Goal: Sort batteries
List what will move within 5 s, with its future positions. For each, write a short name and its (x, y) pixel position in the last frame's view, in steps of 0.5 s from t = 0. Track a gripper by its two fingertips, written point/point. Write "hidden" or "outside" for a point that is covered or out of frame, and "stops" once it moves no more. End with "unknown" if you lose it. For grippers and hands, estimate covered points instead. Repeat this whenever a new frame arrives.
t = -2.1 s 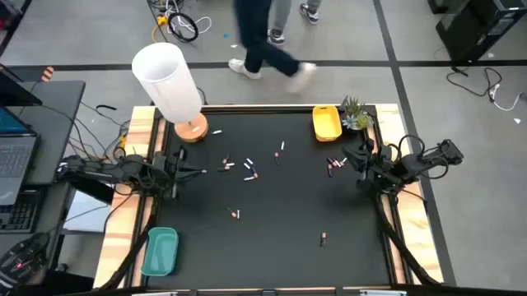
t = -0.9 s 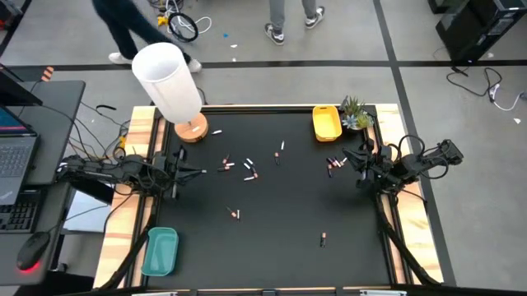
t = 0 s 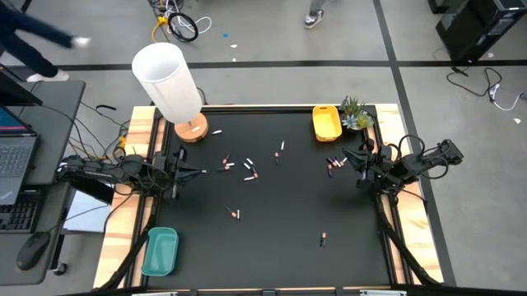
left gripper: (202, 169)/(202, 172) (202, 169)/(202, 172) (202, 169)/(202, 172) (202, 169)/(202, 172) (201, 167)/(201, 169) (200, 157)/(200, 160) (197, 148)/(198, 150) (196, 148)/(197, 150) (201, 151)/(202, 155) (208, 153)/(208, 160) (209, 156)/(209, 164)
right gripper: (343, 148)/(342, 150) (343, 148)/(342, 150) (343, 148)/(342, 150) (343, 148)/(342, 150) (344, 148)/(342, 150) (345, 147)/(343, 149) (341, 151)/(340, 154) (342, 152)/(340, 155) (338, 154)/(337, 158) (332, 156)/(331, 161) (330, 157)/(329, 163)

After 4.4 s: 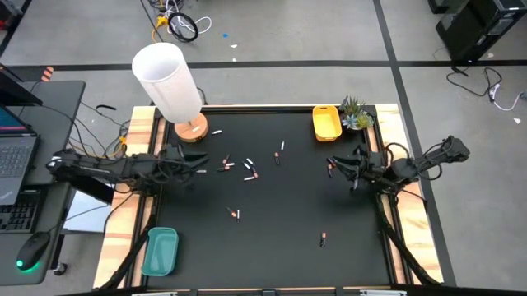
left gripper: (207, 153)/(208, 160) (208, 155)/(209, 164) (209, 158)/(210, 168) (209, 160)/(209, 171) (207, 163)/(207, 173) (204, 164)/(204, 175) (202, 165)/(202, 176) (201, 166)/(201, 176) (201, 168)/(201, 174) (202, 167)/(202, 171) (195, 186)/(194, 190)

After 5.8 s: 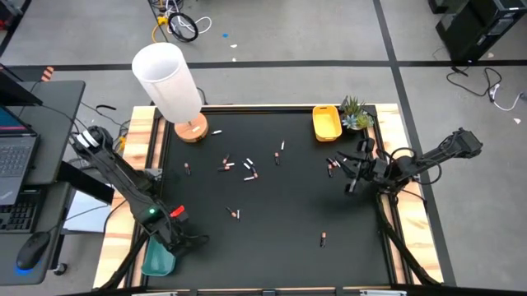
white battery: (238, 215) (238, 215) (238, 215) (238, 215) (238, 215) (238, 215) hidden hidden (244, 215) (248, 215) (253, 215)
left gripper: (175, 243)/(172, 245) (174, 244)/(170, 247) (173, 246)/(169, 249) (173, 246)/(168, 250) (187, 236)/(180, 241) (224, 213)/(219, 221) (232, 209)/(228, 217) (233, 208)/(228, 217) (234, 209)/(228, 216) stops

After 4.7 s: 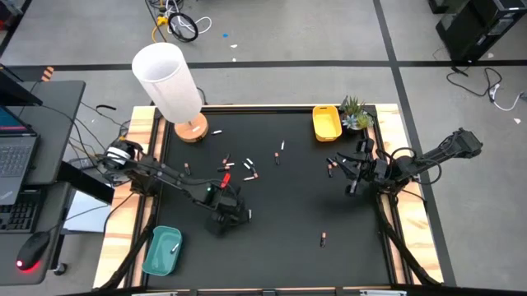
black and copper battery: hidden hidden (249, 193) (271, 171) (277, 162) (279, 157) (280, 151) hidden hidden hidden hidden
left gripper: (233, 210)/(230, 214) (234, 210)/(231, 213) (249, 192)/(249, 196) (272, 170)/(272, 174) (278, 160)/(278, 164) (278, 156)/(278, 162) (274, 151)/(272, 168) (272, 149)/(270, 170) (270, 150)/(269, 170) stops
right gripper: (337, 152)/(333, 158) (337, 152)/(333, 158) (319, 154)/(318, 163) (303, 158)/(301, 171) (284, 156)/(281, 169) (277, 154)/(273, 164) (280, 148)/(278, 154) (290, 133)/(286, 136) (306, 112)/(297, 112) (321, 91)/(307, 88) (321, 116)/(311, 119)

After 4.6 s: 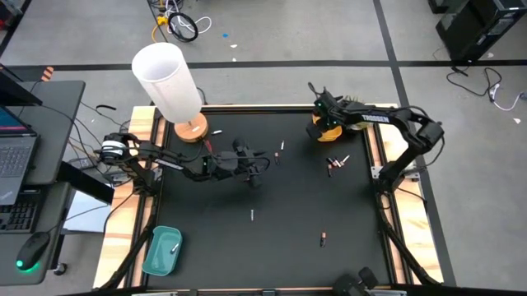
left gripper: (268, 151)/(268, 170) (267, 152)/(267, 171) (266, 154)/(267, 171) (265, 160)/(265, 176) (262, 166)/(261, 184) (263, 179)/(261, 198) (266, 193)/(262, 212) stops
right gripper: (324, 86)/(310, 83) (321, 124)/(311, 128) (317, 161)/(313, 174) (317, 201)/(321, 214) (314, 220)/(324, 230) (314, 231)/(326, 237) (316, 236)/(328, 240) (320, 238)/(326, 240) (318, 236)/(322, 238) (301, 223)/(304, 227) (290, 216)/(293, 220)

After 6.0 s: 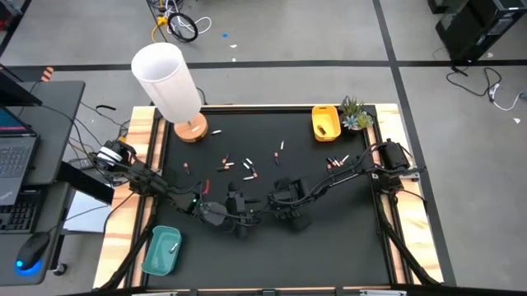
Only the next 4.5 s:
white battery: (174, 248) (169, 244) (165, 241) (164, 239) (163, 238) hidden hidden hidden hidden (163, 238)
black and copper battery: hidden hidden hidden hidden (267, 199) (257, 205) (240, 214) (223, 224) (227, 219) (244, 205)
left gripper: (263, 201)/(261, 220) (264, 199)/(262, 218) (265, 197)/(263, 216) (266, 198)/(266, 212) (268, 198)/(268, 209) (258, 204)/(259, 212) (241, 213)/(242, 219) (223, 222)/(224, 226) (227, 217)/(228, 222) (245, 204)/(245, 210)
right gripper: (273, 205)/(275, 209) (272, 198)/(273, 202) (270, 193)/(271, 197) (268, 195)/(269, 200) (267, 197)/(267, 202) (269, 198)/(269, 205) (274, 198)/(273, 207) (280, 197)/(277, 210) (279, 195)/(276, 208) (274, 191)/(273, 203)

